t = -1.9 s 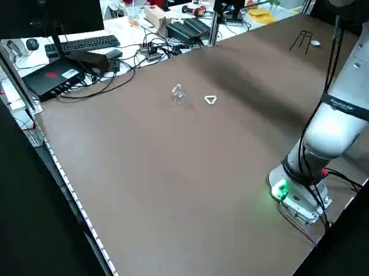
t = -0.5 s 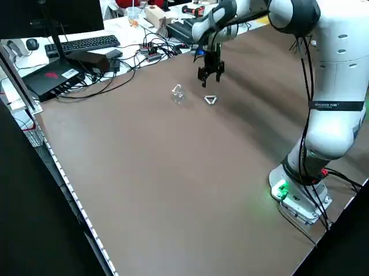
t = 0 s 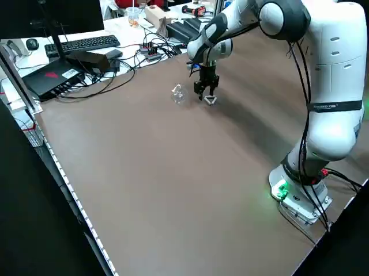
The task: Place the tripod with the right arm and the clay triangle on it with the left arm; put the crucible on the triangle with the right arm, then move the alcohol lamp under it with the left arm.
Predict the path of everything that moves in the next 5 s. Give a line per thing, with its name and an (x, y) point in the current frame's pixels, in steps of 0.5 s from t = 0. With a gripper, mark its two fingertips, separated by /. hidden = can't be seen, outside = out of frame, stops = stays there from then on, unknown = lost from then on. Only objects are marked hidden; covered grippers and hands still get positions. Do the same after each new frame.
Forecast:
black wire tripod: (302, 41) (302, 41) (302, 41) (302, 41) (302, 41) (295, 42) (285, 42) (275, 47) (263, 58) (261, 63) (259, 67)
white clay triangle: (210, 99) (210, 99) (210, 99) (210, 99) (207, 95) (215, 79) (228, 58) (237, 44) (238, 45) (241, 46) (246, 47)
robot's left gripper: (210, 95)/(201, 99) (211, 97)/(203, 100) (210, 100)/(204, 102) (208, 101)/(206, 102) (204, 95)/(203, 95) (213, 68)/(212, 69) (229, 43)/(228, 45) (240, 39)/(239, 41) (241, 39)/(240, 41) (244, 41)/(243, 43) (246, 42)/(245, 44)
robot's right gripper: (313, 18)/(308, 20) (310, 23)/(306, 25) (308, 28)/(304, 30) (309, 32)/(306, 34) (307, 34)/(307, 35) (306, 34)/(305, 34) (294, 33)/(294, 34) (286, 43)/(285, 43) (271, 55)/(270, 55) (270, 59)/(269, 59) (272, 55)/(265, 53)

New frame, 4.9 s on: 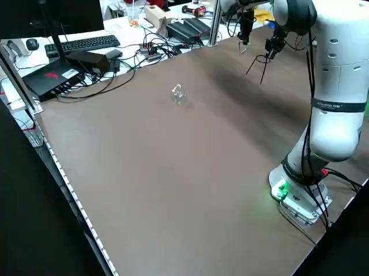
white clay triangle: (243, 48) (255, 45) (268, 42) (273, 46) (272, 50) (268, 53) (266, 55) (265, 57) (263, 59) stops
robot's left gripper: (246, 42)/(245, 44) (256, 41)/(255, 43) (270, 34)/(269, 35) (276, 42)/(275, 44) (274, 45)/(273, 46) (270, 49)/(269, 50) (267, 53)/(266, 55) (267, 54)/(266, 55) (268, 53)/(264, 59) (259, 47)/(253, 57) (235, 54)/(225, 63)
robot's right gripper: (271, 57)/(267, 57) (272, 42)/(265, 40) (296, 20)/(290, 18) (313, 17)/(309, 17) (312, 23)/(309, 24) (316, 28)/(314, 29) (320, 38)/(318, 39) (319, 41)/(318, 42) (318, 42)/(318, 43) (317, 42)/(317, 42) (316, 38)/(316, 38)

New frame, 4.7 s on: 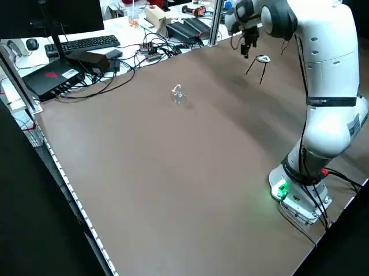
robot's left gripper: (250, 48)/(243, 58) (232, 56)/(220, 63) (217, 54)/(201, 62) (202, 59)/(184, 65) (187, 64)/(169, 67) (177, 74)/(161, 74) (168, 96)/(153, 93) (171, 98)/(156, 95) (176, 98)/(162, 93) (182, 99)/(168, 94) (188, 96)/(175, 89)
robot's right gripper: (317, 42)/(317, 42) (316, 36)/(315, 36) (304, 35)/(303, 34) (284, 42)/(283, 42) (276, 52)/(275, 51) (273, 53)/(272, 53) (273, 55)/(272, 54) (272, 54)/(272, 54) (272, 54)/(271, 54) (272, 56)/(271, 55) (274, 55)/(268, 52)

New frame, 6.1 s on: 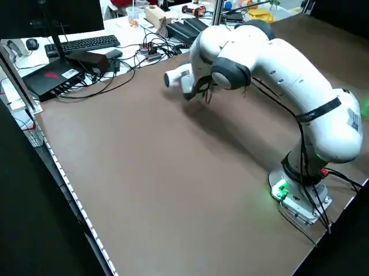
robot's left gripper: (226, 78)/(218, 71) (250, 72)/(242, 66) (253, 74)/(245, 67) (254, 77)/(246, 71) (254, 77)/(246, 72) (253, 77)/(243, 70) (247, 78)/(237, 72) (242, 76)/(232, 68) (243, 75)/(235, 70) (244, 76)/(237, 71) (249, 77)/(243, 72)
robot's right gripper: (311, 7)/(306, 5) outside outside outside outside stops

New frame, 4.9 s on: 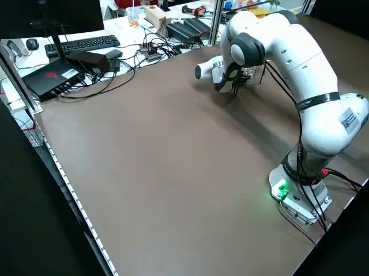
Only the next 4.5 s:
glass alcohol lamp: (250, 73) (255, 73) (259, 72) stops
robot's left gripper: (248, 77)/(242, 72) (254, 77)/(248, 72) (257, 77)/(251, 71) (243, 71)/(233, 64) (232, 57)/(220, 53) (232, 37)/(216, 40) (231, 30)/(213, 36) (228, 22)/(213, 26) (230, 15)/(216, 18) (229, 16)/(216, 19)

